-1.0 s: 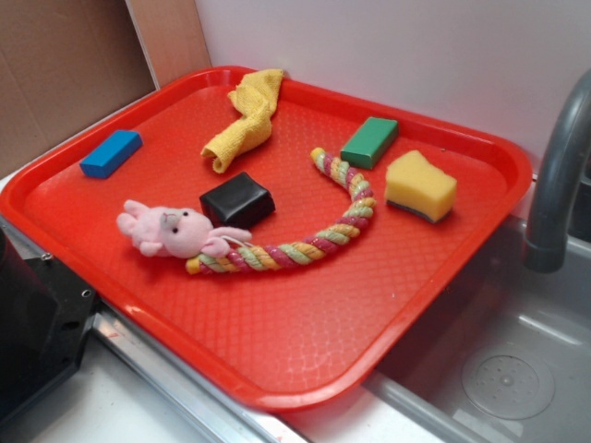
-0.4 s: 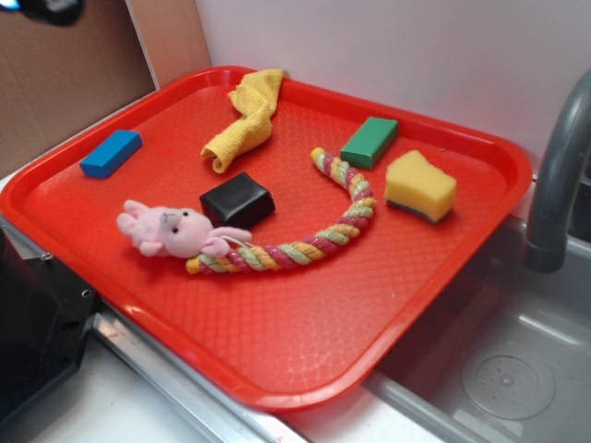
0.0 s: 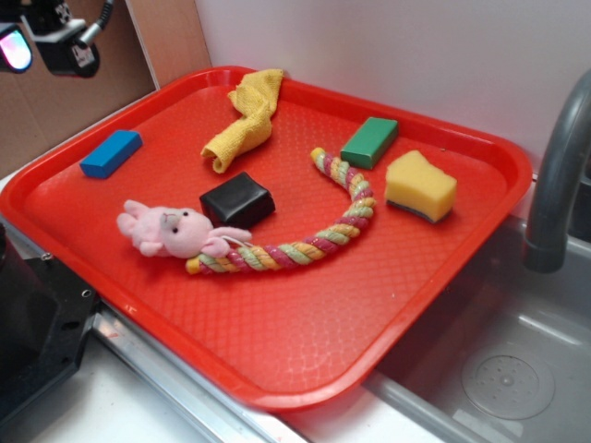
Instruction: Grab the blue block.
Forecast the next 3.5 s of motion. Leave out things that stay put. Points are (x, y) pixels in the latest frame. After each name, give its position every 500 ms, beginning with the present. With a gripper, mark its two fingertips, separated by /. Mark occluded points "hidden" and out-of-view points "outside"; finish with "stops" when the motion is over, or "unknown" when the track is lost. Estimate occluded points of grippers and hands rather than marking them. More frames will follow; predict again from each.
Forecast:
blue block: (111, 154) (111, 154) (111, 154) (125, 150) (148, 143) (158, 138) (158, 134) (162, 121)
robot's right gripper: (26, 62)/(80, 64) (32, 110)/(88, 114) (73, 146)/(123, 153) (103, 154)/(150, 164) (134, 152)/(184, 161) (125, 155)/(180, 154) (131, 158)/(176, 157) (146, 146)/(186, 153)

